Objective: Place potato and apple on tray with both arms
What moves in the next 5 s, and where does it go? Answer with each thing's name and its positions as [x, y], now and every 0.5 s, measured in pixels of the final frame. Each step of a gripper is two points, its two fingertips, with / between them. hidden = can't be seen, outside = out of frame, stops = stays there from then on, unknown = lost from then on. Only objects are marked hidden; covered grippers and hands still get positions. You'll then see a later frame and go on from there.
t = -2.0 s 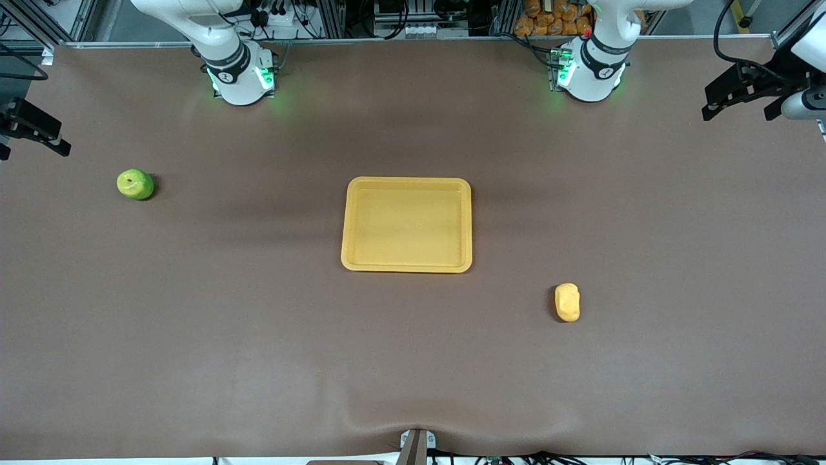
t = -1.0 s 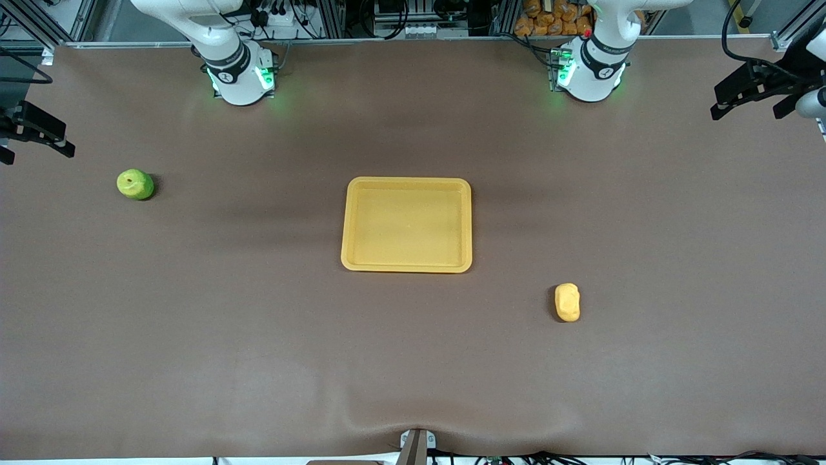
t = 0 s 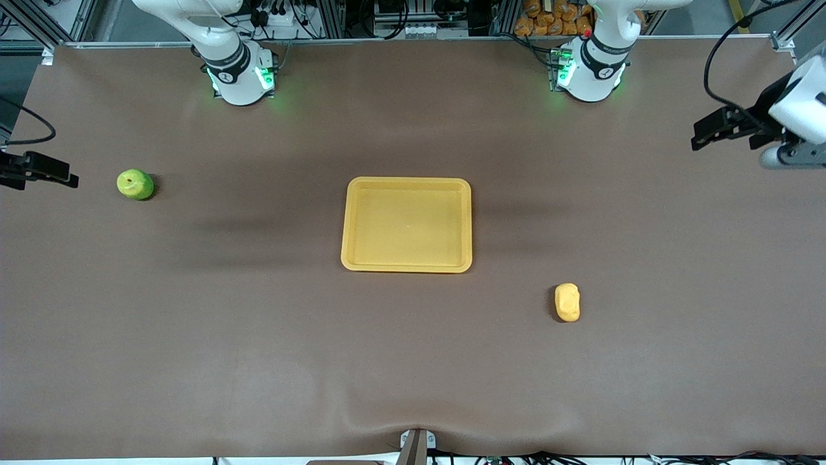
robot's left gripper: [699, 149]/[754, 147] [676, 184]/[728, 183] [653, 202]/[703, 204] [638, 224]/[685, 227] [618, 253]/[662, 257] [593, 274]/[634, 276] [573, 286]/[611, 287] [562, 297]/[598, 297] [555, 303]/[585, 304] [558, 306]/[579, 307] [559, 307]/[578, 308]
robot's right gripper: [26, 185]/[75, 183] [30, 192]/[77, 192] [36, 191]/[80, 192] [46, 192]/[88, 195] [62, 193]/[100, 195] [72, 193]/[109, 195] [80, 189]/[116, 190] [87, 188]/[123, 190] [95, 187]/[129, 189] [103, 184]/[136, 187] [108, 183]/[140, 186]

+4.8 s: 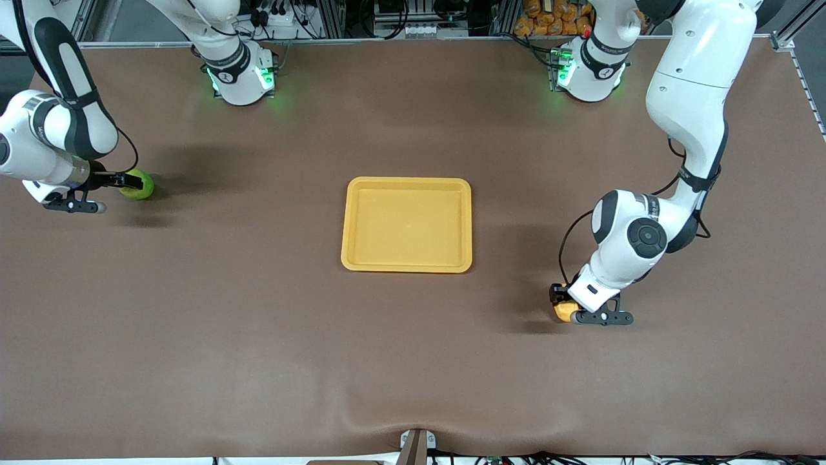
green apple: [136, 185] [136, 185] [134, 183] [131, 182] [115, 186] [103, 191] [95, 198] [117, 203] [143, 201] [167, 199] [216, 192]
yellow potato: [567, 302] [567, 302] [548, 291] [529, 279] [496, 257] hidden hidden hidden [450, 236] stops
robot's left gripper: [558, 307]/[578, 307] [559, 307]/[579, 307] [549, 298]/[570, 299] [521, 280]/[542, 282] [484, 263]/[505, 265] [449, 241]/[470, 244] [441, 236]/[461, 238] [440, 236]/[460, 238] [438, 236]/[459, 238] [439, 238]/[460, 239] [432, 238]/[465, 239]
robot's right gripper: [106, 183]/[138, 185] [114, 185]/[145, 187] [117, 185]/[144, 186] [115, 183]/[142, 184] [98, 187]/[127, 187] [84, 193]/[115, 191] [75, 201]/[109, 198] [97, 207]/[130, 203] [127, 207]/[158, 199] [152, 204]/[183, 197] [198, 197]/[231, 192]

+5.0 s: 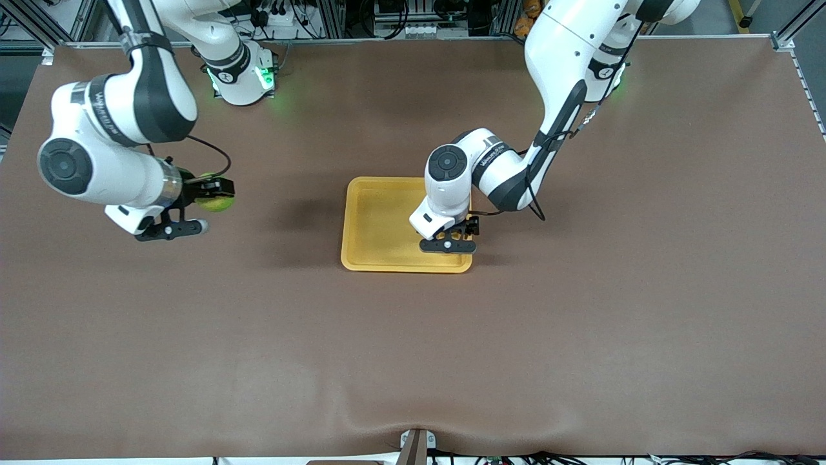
green apple: [214, 192] [258, 192] [295, 200] [331, 207] [362, 214] [364, 220] stops
robot's left gripper: [432, 238]/[465, 239] [445, 247]/[483, 244] [497, 244]/[541, 241] [548, 234]/[596, 230] [595, 217]/[645, 213] [651, 190]/[707, 189] [687, 178]/[746, 178] [694, 165]/[755, 164] [699, 166]/[760, 164] [703, 163]/[764, 158] [697, 152]/[753, 143]
robot's right gripper: [197, 197]/[230, 193] [240, 196]/[273, 194] [290, 191]/[321, 189] [329, 195]/[359, 196] [344, 212]/[373, 214] [349, 217]/[378, 220] [351, 224]/[379, 227] [349, 224]/[382, 227] [350, 221]/[384, 224] [333, 220]/[370, 225] [290, 216]/[330, 225]

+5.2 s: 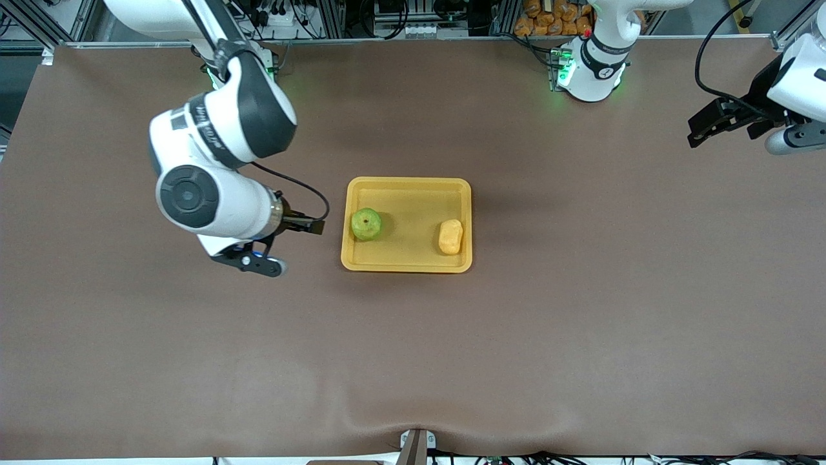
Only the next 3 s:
robot's left gripper: [697, 145]/[754, 136] [692, 136]/[750, 131] [692, 130]/[751, 127] [694, 127]/[753, 123] stops
robot's right gripper: [273, 214]/[314, 225] [216, 218]/[258, 232] [125, 205]/[169, 218] [51, 179]/[100, 184] [16, 158]/[68, 159] [7, 152]/[63, 148] [10, 153]/[67, 148]

